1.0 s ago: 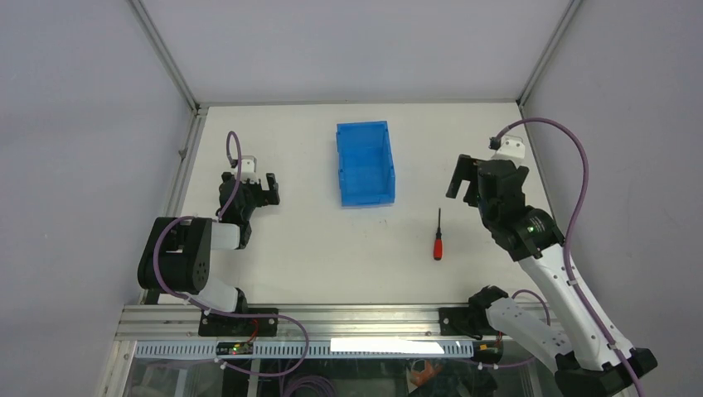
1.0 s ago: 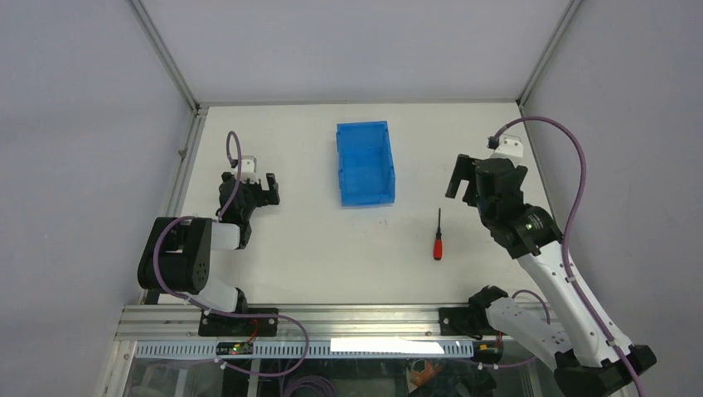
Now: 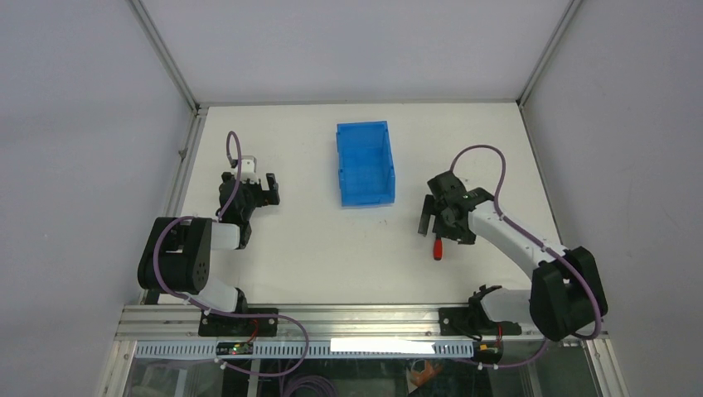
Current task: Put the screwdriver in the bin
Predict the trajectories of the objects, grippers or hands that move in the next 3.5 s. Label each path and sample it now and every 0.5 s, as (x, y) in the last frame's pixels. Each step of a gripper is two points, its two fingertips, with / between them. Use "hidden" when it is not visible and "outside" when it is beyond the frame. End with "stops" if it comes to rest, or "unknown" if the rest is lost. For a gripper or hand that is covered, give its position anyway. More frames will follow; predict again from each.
red-handled screwdriver: (438, 235) (438, 234) (445, 203) (382, 161) (361, 162) (367, 166) (361, 172) (361, 172)
robot's right gripper: (426, 233)/(457, 240) (435, 244)/(436, 244) (443, 211)/(446, 212) (388, 169)/(392, 169) (364, 176)/(367, 174) (369, 174)/(372, 173) (356, 161)/(368, 158) (386, 130)/(419, 125)

